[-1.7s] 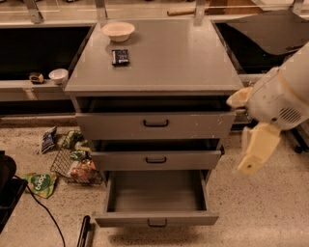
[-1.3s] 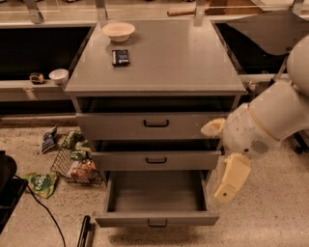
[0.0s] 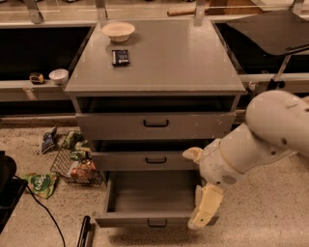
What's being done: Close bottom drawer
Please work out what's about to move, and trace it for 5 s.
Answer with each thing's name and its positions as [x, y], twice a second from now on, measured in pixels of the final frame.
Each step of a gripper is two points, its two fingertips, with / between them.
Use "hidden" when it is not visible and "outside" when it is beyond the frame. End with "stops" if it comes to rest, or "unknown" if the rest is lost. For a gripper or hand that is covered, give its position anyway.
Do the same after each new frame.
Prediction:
robot gripper: [183, 154]/[191, 227] [168, 169]/[175, 235] [162, 175]/[171, 239] [159, 182]/[168, 241] [153, 195]/[163, 245] [148, 207]/[161, 245] [150, 213]/[162, 245] [153, 217]/[165, 245] [156, 220]/[167, 245] [168, 226]/[177, 245] [173, 236]/[178, 245]

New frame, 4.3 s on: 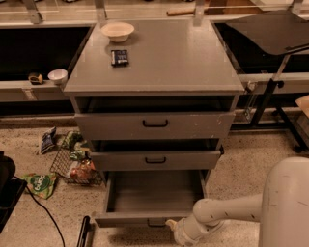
grey drawer with black handle: [156, 200] [156, 200] [156, 200] [156, 200] [156, 200] [156, 200] [156, 200] [156, 199] [156, 197] [156, 194] [156, 191]
robot gripper: [166, 222]/[175, 245] [171, 233]/[178, 245] [176, 242]/[178, 245] [176, 243]/[177, 245] [175, 240]/[176, 243] [175, 236]/[176, 239] [177, 231]/[178, 233] [177, 226]/[178, 232] [178, 218]/[181, 236] [180, 211]/[184, 240] [183, 204]/[187, 239]

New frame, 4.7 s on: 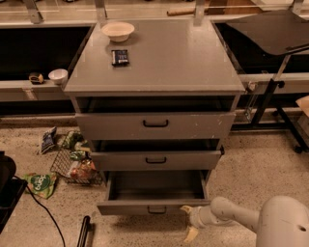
grey drawer with black handle: [156, 193] [156, 190] [156, 189] [156, 189] [156, 189] [156, 189] [156, 189] [156, 187] [156, 187] [156, 185] [156, 181]
robot gripper: [181, 208]/[185, 242] [184, 201]/[188, 238] [184, 205]/[187, 231] [183, 214]/[184, 223] [182, 216]/[183, 219] [183, 212]/[184, 215] [186, 206]/[187, 209] [188, 203]/[189, 206] [189, 201]/[190, 204] [190, 192]/[191, 213] [192, 184]/[196, 221]

